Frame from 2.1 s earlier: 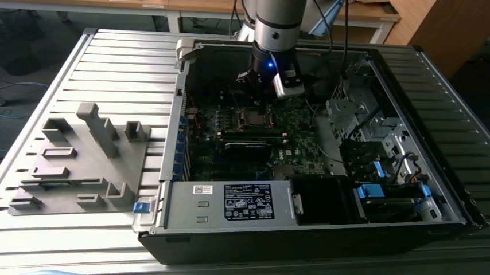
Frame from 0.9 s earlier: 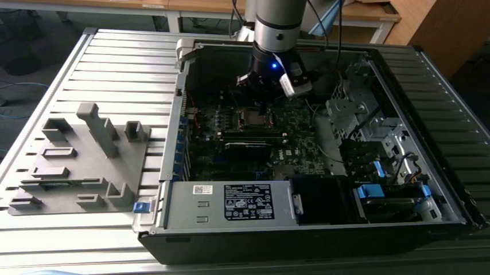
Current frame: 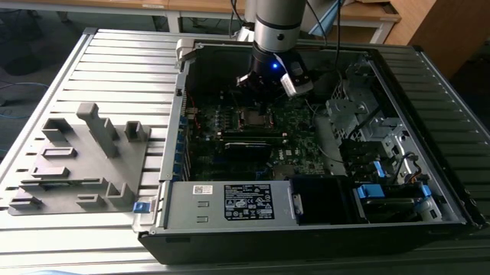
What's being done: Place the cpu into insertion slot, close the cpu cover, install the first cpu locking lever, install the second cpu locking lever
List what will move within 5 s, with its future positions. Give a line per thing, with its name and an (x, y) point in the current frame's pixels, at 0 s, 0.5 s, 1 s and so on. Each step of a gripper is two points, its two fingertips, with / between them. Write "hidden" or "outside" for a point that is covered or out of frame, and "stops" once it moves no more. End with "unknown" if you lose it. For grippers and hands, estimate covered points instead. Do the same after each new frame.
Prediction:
metal CPU locking lever: (264, 117) (261, 118) (258, 119) (256, 120) (255, 121) (254, 122) (253, 124) stops
gripper: (263, 111)/(263, 111) (259, 111)/(259, 111) (253, 111)/(253, 111) (249, 113)/(249, 113) (249, 114)/(248, 114) (248, 113)/(247, 113) stops

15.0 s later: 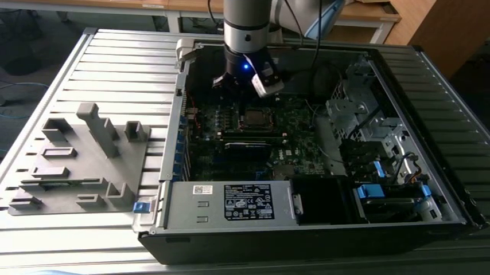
gripper: (244, 111)/(244, 111) (245, 109)/(244, 109) (245, 108)/(245, 108) (249, 108)/(249, 108) (257, 108)/(256, 108) (261, 108)/(260, 108) (261, 108)/(261, 108) (261, 107)/(261, 107) (261, 107)/(261, 107) (260, 107)/(260, 107) (255, 108)/(254, 108)

